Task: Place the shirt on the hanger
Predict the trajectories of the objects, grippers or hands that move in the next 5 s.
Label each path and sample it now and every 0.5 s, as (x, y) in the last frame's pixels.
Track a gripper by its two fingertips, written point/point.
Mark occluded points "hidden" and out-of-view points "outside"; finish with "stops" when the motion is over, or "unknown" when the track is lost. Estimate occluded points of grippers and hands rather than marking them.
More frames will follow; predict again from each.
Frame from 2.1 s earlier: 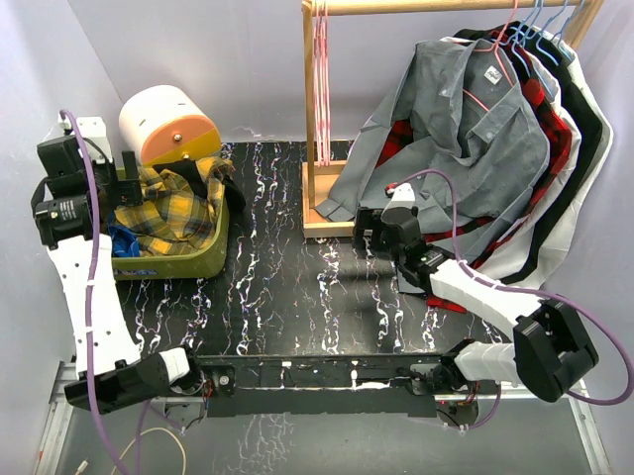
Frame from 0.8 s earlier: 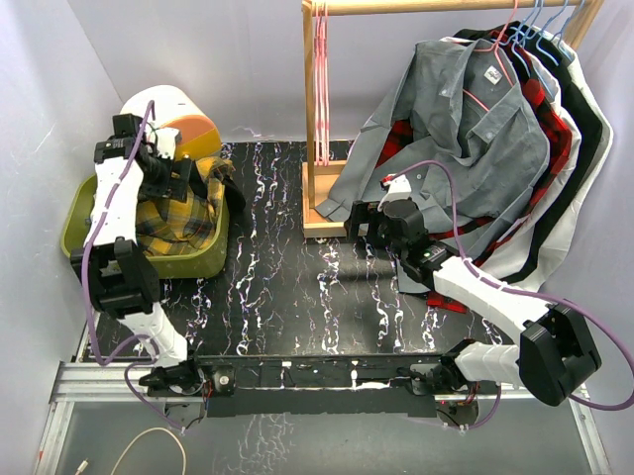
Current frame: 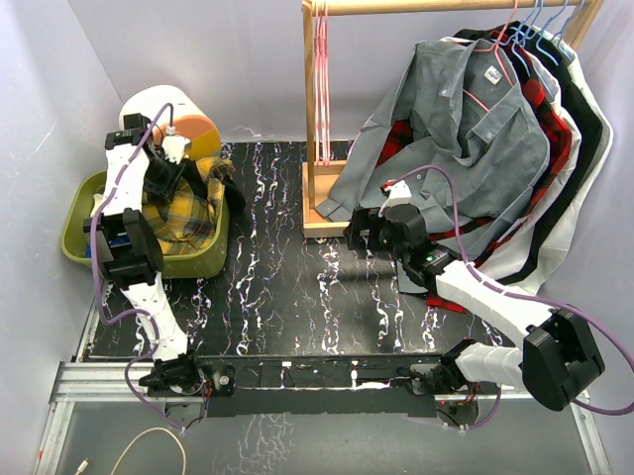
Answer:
yellow plaid shirt: (174, 209) (172, 204) (159, 190) (157, 189) (145, 173) (208, 178) (296, 249) (305, 260) (309, 256) stops
robot's left gripper: (165, 199)/(172, 202) (152, 159)/(154, 160) (124, 130)/(126, 131) (134, 128)/(136, 129) (104, 93)/(107, 94) (102, 52)/(108, 54) (212, 185)/(215, 185) (223, 204)/(233, 212) (254, 231)/(263, 258) (297, 284)/(288, 315) (315, 294)/(295, 315)
robot's right gripper: (345, 231)/(377, 227) (322, 245)/(345, 228) (242, 232)/(263, 192) (179, 217)/(192, 177) (164, 148)/(166, 145) (262, 41)/(266, 38) (321, 188)/(323, 187) (414, 201)/(416, 202) (385, 174)/(413, 187) (393, 171)/(424, 177) (404, 194)/(434, 202)

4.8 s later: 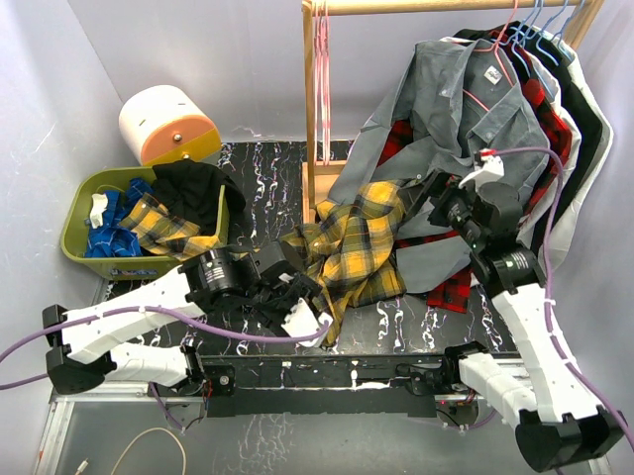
yellow plaid shirt: (309, 256) (309, 256) (309, 256) (310, 250) (311, 244) (310, 241) (309, 239) (309, 239) (309, 239) (303, 239) (287, 243)
robot's left gripper: (302, 286)/(286, 313) (332, 268)/(310, 282) (352, 268)/(330, 277) (343, 266)/(341, 267) (349, 225)/(348, 226) (330, 196)/(329, 197) (331, 191)/(331, 192) (329, 194)/(328, 195) (327, 196)/(326, 198) (317, 201)/(317, 203) (259, 200)/(259, 202)
robot's right gripper: (400, 189)/(431, 197) (406, 200)/(435, 208) (407, 200)/(438, 205) (405, 203)/(437, 206) (389, 240)/(413, 233) (379, 257)/(401, 245) (324, 283)/(344, 261) (305, 291)/(338, 277) (325, 285)/(345, 287) (332, 270)/(335, 270) (317, 231)/(320, 230)

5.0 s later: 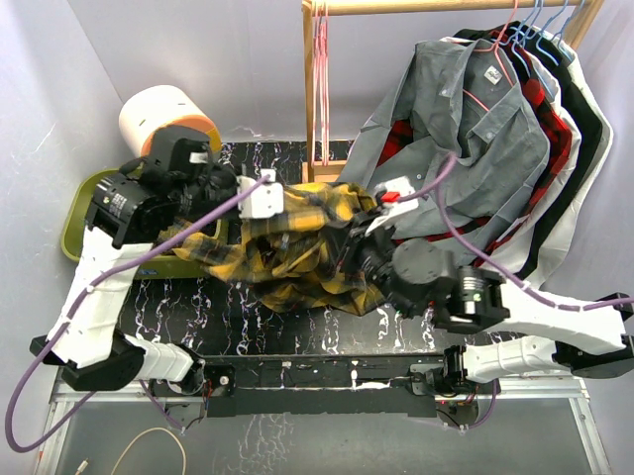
yellow plaid shirt: (285, 243) (275, 201) (263, 232) (260, 252) (261, 248) stops
pink wire hanger: (326, 89) (326, 89) (327, 89) (332, 89) (333, 89) (327, 89) (327, 89) (329, 89) (326, 89) (335, 88) (351, 90)
robot's left gripper: (254, 195)/(254, 197) (181, 98)/(183, 100) (243, 196)/(244, 198) (263, 212)/(263, 213) (264, 186)/(273, 190) (228, 147)/(259, 160) (178, 164)/(214, 175) (174, 179)/(209, 186) (177, 183)/(211, 190) (183, 188)/(218, 197) (214, 204)/(245, 221)
robot's right gripper: (321, 223)/(324, 222) (324, 97)/(327, 96) (340, 187)/(342, 186) (333, 261)/(335, 260) (341, 238)/(349, 238) (349, 182)/(375, 174) (339, 68)/(357, 68) (328, 71)/(345, 73) (325, 79)/(341, 81) (329, 95)/(344, 97) (349, 119)/(351, 119)

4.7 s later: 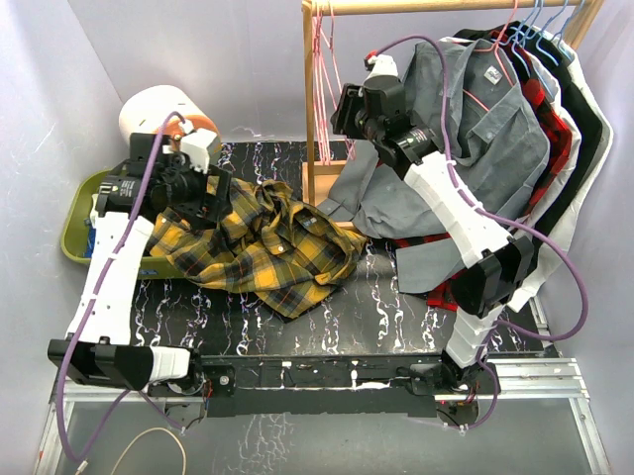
pink wire hanger: (340, 87) (362, 92) (384, 97) (409, 104) (424, 149) (436, 197) (420, 221) (396, 243) (374, 244) (362, 232) (353, 218)
robot's left gripper: (198, 196)/(232, 209) (237, 218)/(266, 233) (259, 215)/(294, 226) (277, 214)/(309, 230) (275, 213)/(305, 230) (284, 225)/(309, 238) (282, 225)/(300, 234) (292, 219)/(293, 220) (283, 215)/(285, 216) (294, 204)/(295, 205) (306, 190)/(307, 191)
robot's right gripper: (334, 118)/(348, 120) (352, 116)/(355, 116) (362, 110)/(365, 110) (403, 154)/(406, 154) (421, 193)/(423, 194) (428, 247)/(430, 248) (423, 257)/(425, 258) (405, 286)/(407, 286) (394, 299)/(395, 298) (378, 267)/(379, 267) (367, 259)/(368, 259)

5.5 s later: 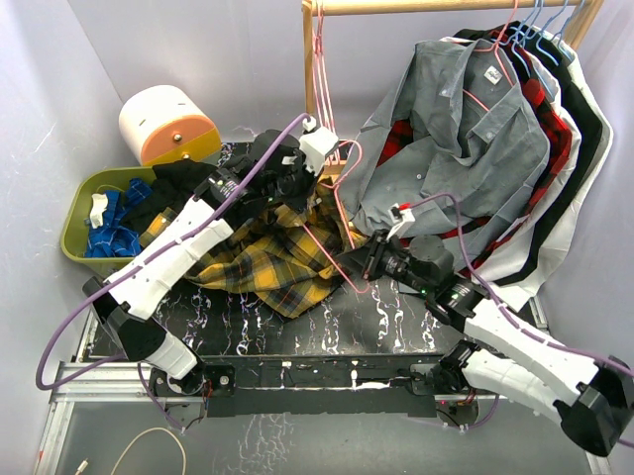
yellow plaid shirt: (267, 243) (267, 240) (268, 239) (269, 242) (269, 242) (269, 242) (269, 242) (268, 244) (263, 246) (256, 245) (249, 244)
pink wire hanger: (327, 213) (326, 210) (325, 222) (318, 230) (317, 230) (317, 230) (317, 230) (317, 230) (309, 224) (289, 208) (269, 196)
robot's left gripper: (313, 191)/(314, 192) (312, 222)/(313, 223) (299, 240)/(311, 270) (284, 186)/(283, 223) (308, 181)/(301, 214) (320, 190)/(312, 221) (320, 200)/(316, 220) (320, 212)/(319, 215) (310, 207)/(310, 210) (272, 195)/(273, 198) (240, 190)/(241, 194)
robot's right gripper: (337, 256)/(338, 255) (337, 248)/(339, 248) (338, 258)/(340, 258) (331, 269)/(333, 268) (330, 269)/(332, 268) (332, 270)/(333, 269) (333, 270)/(335, 269) (336, 269)/(338, 268) (332, 260)/(348, 253) (359, 263)/(377, 252) (328, 273)/(346, 264)

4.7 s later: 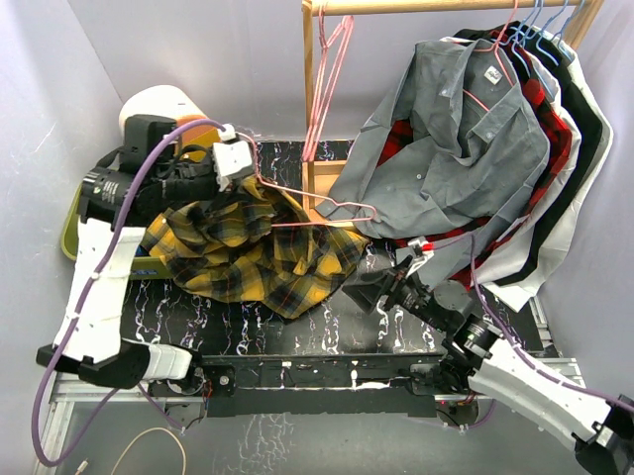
yellow plaid shirt: (253, 244) (247, 244) (241, 241) (238, 237) (245, 236) (255, 234) (259, 237) (254, 233) stops
pink wire hanger: (277, 198) (263, 194) (252, 187) (246, 180) (241, 184) (235, 190) (239, 202) (221, 177) stops
robot's left gripper: (252, 191)/(253, 195) (236, 189)/(237, 193) (223, 178)/(225, 181) (221, 176)/(223, 179) (209, 179)/(211, 183) (209, 176)/(210, 179) (204, 177)/(205, 181) (185, 151)/(187, 155) stops
robot's right gripper: (343, 285)/(361, 275) (309, 262)/(319, 254) (280, 264)/(290, 249) (268, 247)/(288, 243) (312, 228)/(313, 228) (334, 208)/(335, 208) (330, 218)/(331, 218) (339, 223)/(361, 222) (327, 206)/(340, 205) (304, 197)/(317, 195) (300, 199)/(313, 197)

